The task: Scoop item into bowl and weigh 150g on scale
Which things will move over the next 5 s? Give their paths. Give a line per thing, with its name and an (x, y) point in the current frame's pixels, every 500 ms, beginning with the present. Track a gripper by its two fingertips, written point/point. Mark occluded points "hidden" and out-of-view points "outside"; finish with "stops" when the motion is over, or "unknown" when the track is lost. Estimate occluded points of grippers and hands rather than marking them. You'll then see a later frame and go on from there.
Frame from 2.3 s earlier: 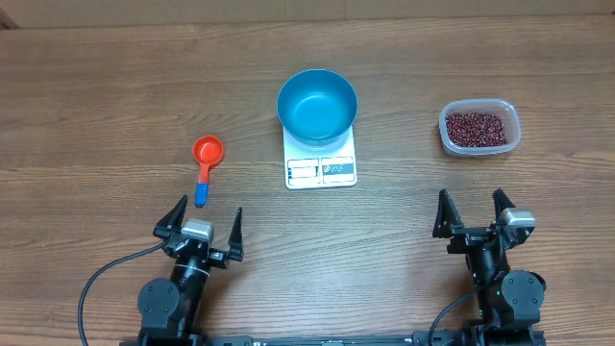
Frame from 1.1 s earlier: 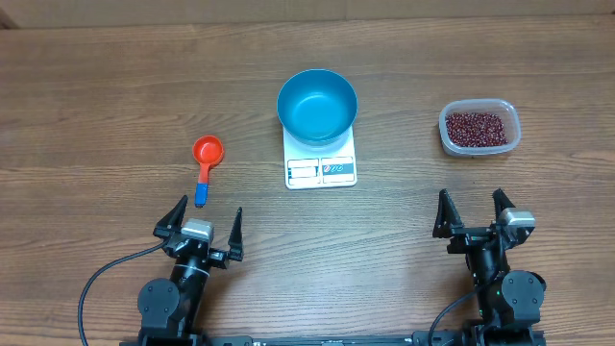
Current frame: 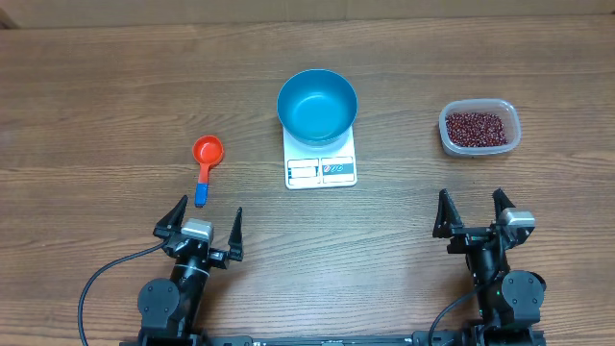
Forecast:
robot's left gripper: (188, 198)/(239, 209) (188, 198)/(239, 209) (187, 196)/(238, 207) (188, 198)/(239, 210) (187, 198)/(239, 210) (182, 195)/(236, 207) (186, 164)/(238, 177) (196, 135)/(245, 145) (162, 128)/(211, 127) (164, 127)/(197, 123) (188, 138)/(208, 139)

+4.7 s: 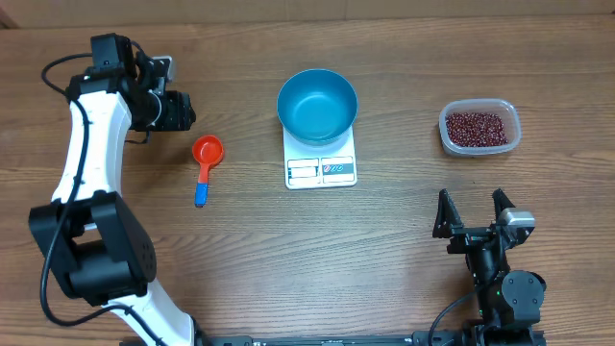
red measuring scoop with blue handle: (206, 168) (206, 168) (206, 167) (206, 166) (206, 166) (209, 164) (218, 152) (216, 115) (225, 116) stops
robot's left gripper: (168, 118)/(194, 117) (198, 144)/(214, 146) (201, 147)/(213, 149) (184, 121)/(208, 124) (191, 142)/(211, 145) (202, 150)/(204, 150) (207, 147)/(207, 147) (197, 102)/(197, 102) (207, 101)/(207, 101) stops

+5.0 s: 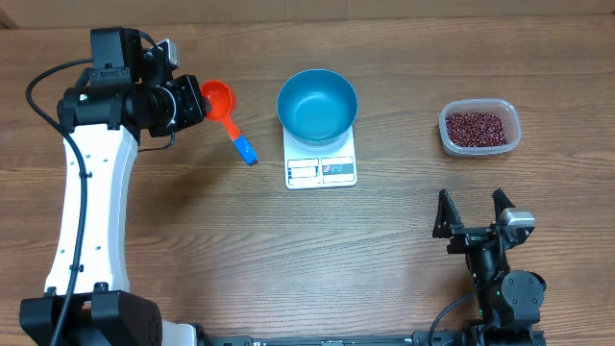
red measuring scoop with blue handle: (228, 119) (228, 120) (231, 117) (244, 112) (250, 111) (272, 111) (308, 122) (317, 126) (326, 134) (329, 134) (334, 135)
robot's left gripper: (207, 105)/(207, 105) (207, 106)/(208, 106) (208, 111)/(208, 111) (222, 111)/(223, 111) (227, 110)/(227, 110) (249, 115)/(249, 115) (280, 128)/(280, 127) (288, 134)/(288, 133) (296, 141)/(296, 141) (292, 147)/(300, 137) (283, 142)/(296, 129)
robot's right gripper: (444, 192)/(494, 191) (444, 192)/(494, 191) (444, 192)/(494, 191) (437, 193)/(482, 188) (421, 201)/(455, 188) (416, 154)/(447, 152) (387, 132)/(406, 136) (342, 137)/(353, 142) (326, 138)/(332, 141) (329, 139)/(329, 139) (337, 138)/(337, 138)

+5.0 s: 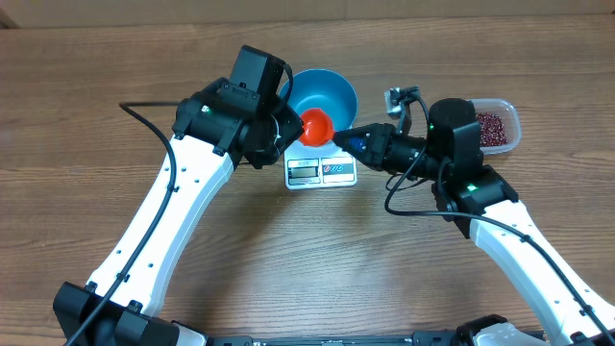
red measuring scoop with blue handle: (334, 135) (405, 143) (436, 148) (440, 151) stops
robot's left gripper: (283, 142)/(296, 129) (299, 136)/(299, 136) (318, 163)/(318, 163) (328, 166)/(328, 166) (330, 170)/(330, 170) (326, 169)/(326, 169) (326, 165)/(326, 165) (327, 164)/(327, 164) (327, 165)/(327, 165) (326, 166)/(327, 166) (321, 174)/(321, 174)
robot's right gripper: (337, 138)/(337, 138) (408, 148)/(408, 148) (435, 154)/(435, 154) stops

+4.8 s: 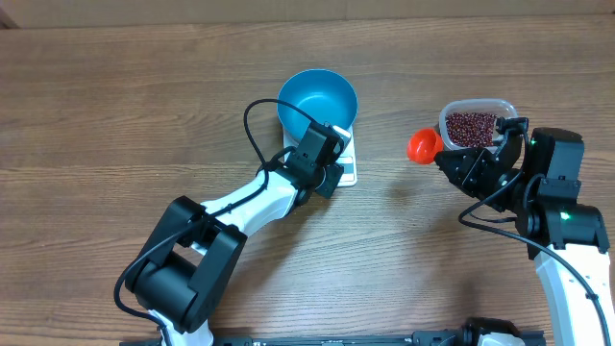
red measuring scoop with blue handle: (442, 155) (443, 156) (447, 161) (449, 165) (449, 167) (449, 171) stops
robot's left gripper: (326, 167)/(326, 167) (318, 166)/(318, 166) (253, 140)/(254, 140) (305, 176)/(305, 176) (322, 167)/(322, 167) (328, 162)/(328, 162) (328, 164)/(328, 164) (328, 165)/(329, 165) (327, 166)/(327, 166) (324, 133)/(324, 133) (232, 120)/(232, 120)
robot's right gripper: (438, 158)/(438, 158) (438, 159)/(438, 159) (441, 162)/(441, 162) (443, 168)/(443, 168) (442, 170)/(442, 170) (444, 174)/(444, 174) stops

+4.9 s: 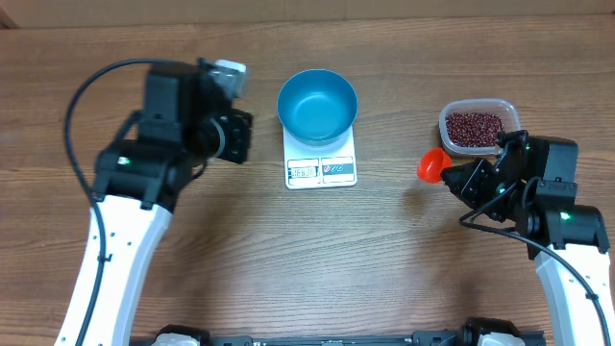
robot's left gripper: (247, 119)/(247, 119) (232, 124)/(232, 124) (232, 135)/(232, 135) (246, 142)/(247, 142) (246, 149)/(246, 149) (245, 149)/(252, 154) (245, 149)/(245, 149) (241, 162)/(241, 162) (248, 166)/(248, 167) (264, 169)/(264, 169) (276, 175)/(276, 175)

